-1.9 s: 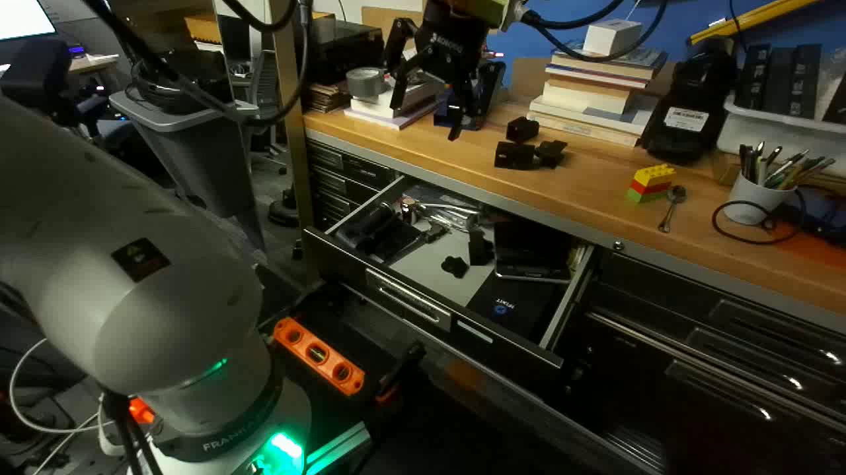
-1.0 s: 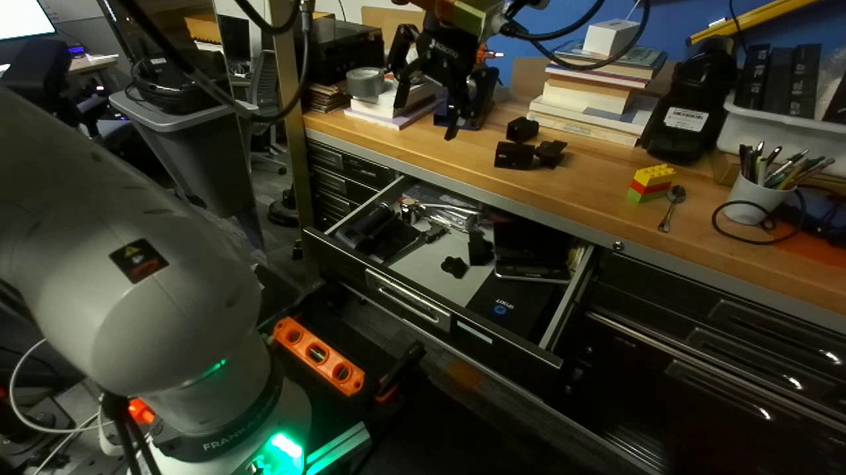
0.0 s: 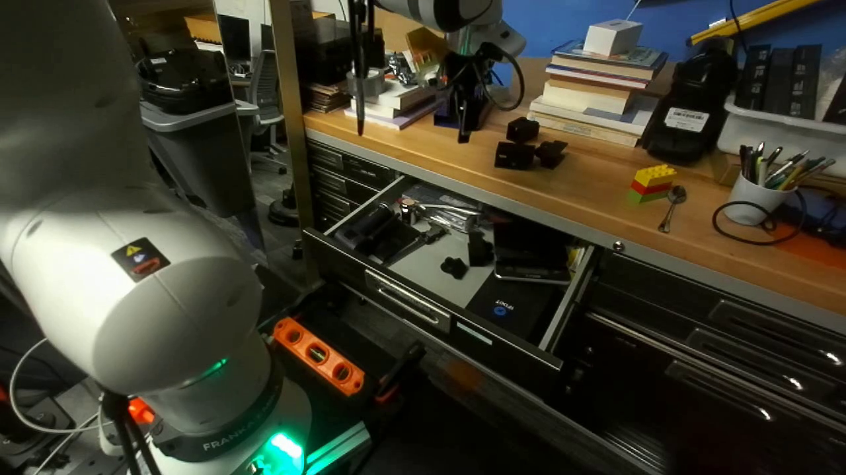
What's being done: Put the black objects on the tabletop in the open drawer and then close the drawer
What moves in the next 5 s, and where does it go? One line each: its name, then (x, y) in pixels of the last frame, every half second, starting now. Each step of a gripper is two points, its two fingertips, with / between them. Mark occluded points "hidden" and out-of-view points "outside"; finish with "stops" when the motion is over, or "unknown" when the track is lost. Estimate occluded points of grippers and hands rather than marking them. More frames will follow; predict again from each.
black rectangular adapter: (514, 156) (514, 156) (514, 156) (514, 156) (515, 158) (512, 166) (496, 197) (470, 240) (448, 269) (434, 275) (432, 277)
gripper: (464, 142)/(454, 117) (495, 159)/(496, 136) (507, 161)/(511, 139) (516, 172)/(518, 153) (519, 171)/(520, 160) (518, 178)/(516, 168) (502, 210)/(500, 199) (473, 261)/(472, 248) (451, 286)/(453, 272) (433, 293)/(438, 279) (432, 293)/(442, 271)

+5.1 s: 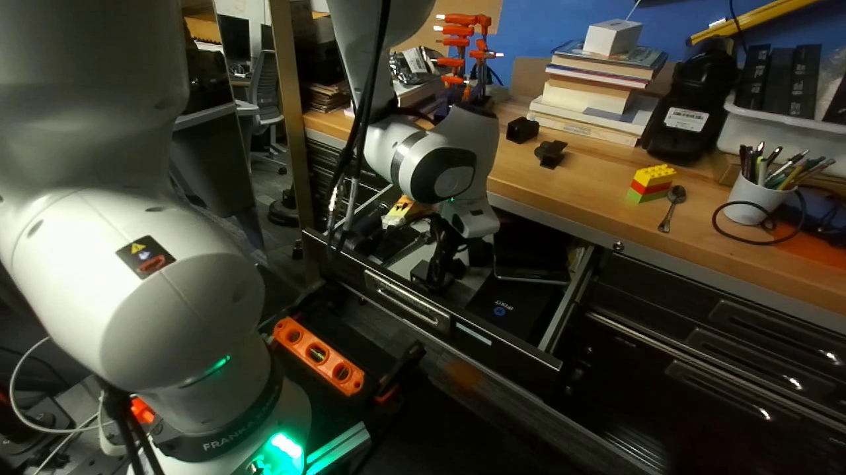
gripper: (434, 294)/(444, 270) (466, 260)/(465, 234) (496, 181)/(479, 159) (526, 159)/(495, 142) (555, 160)/(519, 146) (566, 159)/(531, 146) (573, 163)/(539, 151) stops

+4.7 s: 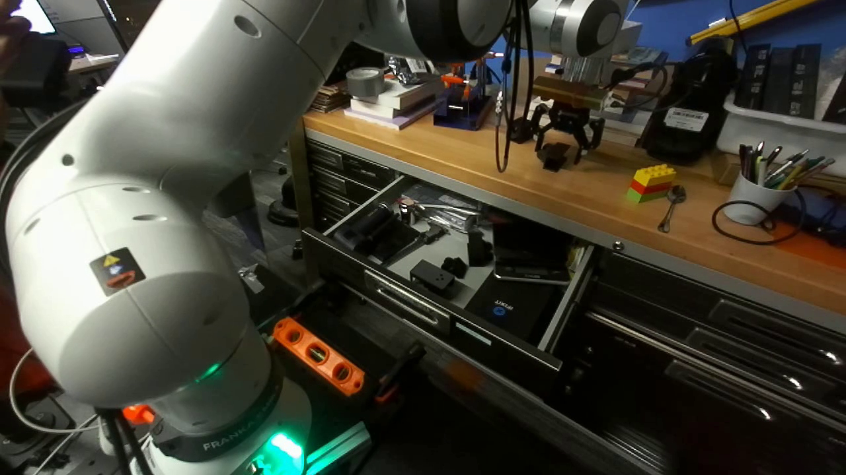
black plug attachment: (553, 154) (553, 155) (554, 155) (556, 156) (558, 160) (542, 164) (503, 168) (458, 186) (419, 219) (432, 230) (452, 237)
gripper: (576, 164)/(540, 153) (578, 162)/(542, 151) (581, 163)/(545, 153) (571, 167)/(549, 160) (571, 170)/(558, 166) (555, 175)/(542, 170) (516, 174)/(502, 168) (463, 196)/(450, 188) (429, 229)/(417, 222) (440, 237)/(428, 231) (461, 244)/(450, 237)

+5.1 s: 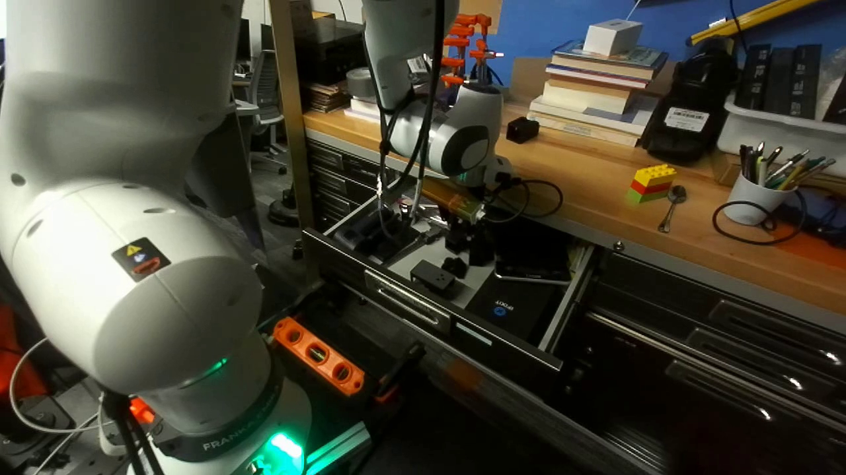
gripper: (464, 244)/(453, 238) (464, 245)/(453, 239) (466, 248)/(447, 236) (475, 219)/(444, 203) (479, 162)/(444, 149) (499, 119)/(463, 111) (511, 124)/(480, 114) (527, 127)/(499, 117) (536, 133)/(508, 123) (531, 142)/(510, 135) (529, 141)/(514, 136)

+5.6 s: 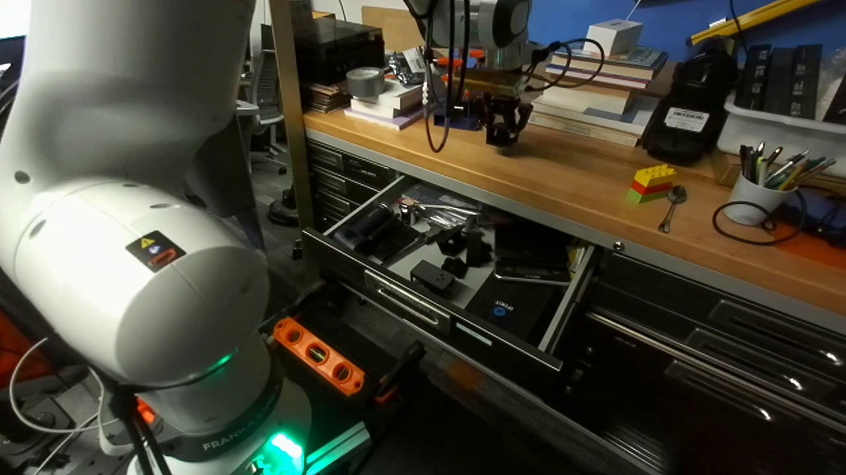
black cube charger: (500, 135) (466, 167) (432, 199) (408, 225) (402, 238) (398, 250) (402, 252) stops
gripper: (509, 145)/(492, 141) (490, 148)/(472, 141) (451, 193)/(433, 183) (414, 241)/(397, 230) (401, 245)/(384, 235) (399, 254)/(383, 244) (405, 265)/(390, 254) (415, 254)/(388, 236) (436, 245)/(409, 228) (442, 245)/(423, 226) (420, 272)/(420, 247)

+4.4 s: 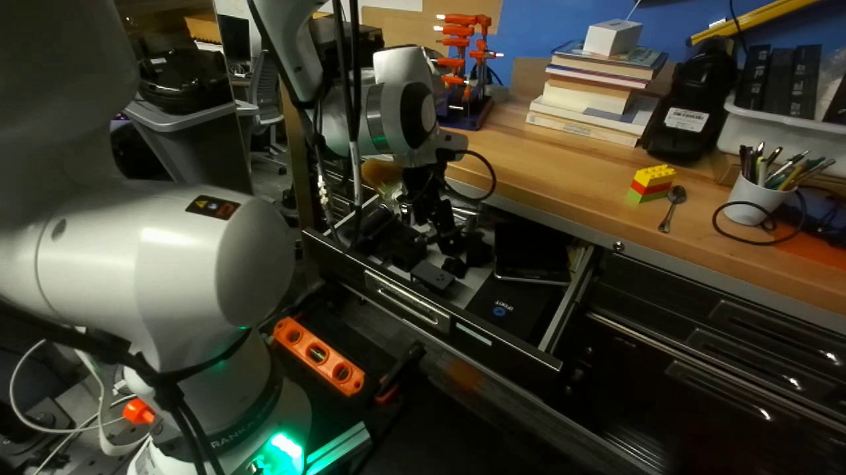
black rectangular adapter: (432, 277) (432, 277) (432, 277) (432, 277) (441, 269) (456, 252) (466, 238) stops
black plug attachment: (452, 243) (452, 243) (452, 243) (452, 243) (460, 235) (472, 222) hidden hidden hidden hidden hidden
black metal drawer: (447, 270) (447, 270) (447, 270) (447, 270) (454, 265) (468, 252) (478, 243) stops
gripper: (445, 242)/(423, 224) (424, 267)/(420, 243) (413, 281)/(424, 255) (407, 295)/(426, 271) (410, 292)/(434, 267) (419, 267)/(440, 238) (429, 247)/(444, 217) (444, 242)/(453, 210) (460, 265)/(468, 233) (462, 269)/(470, 239) (436, 280)/(443, 258)

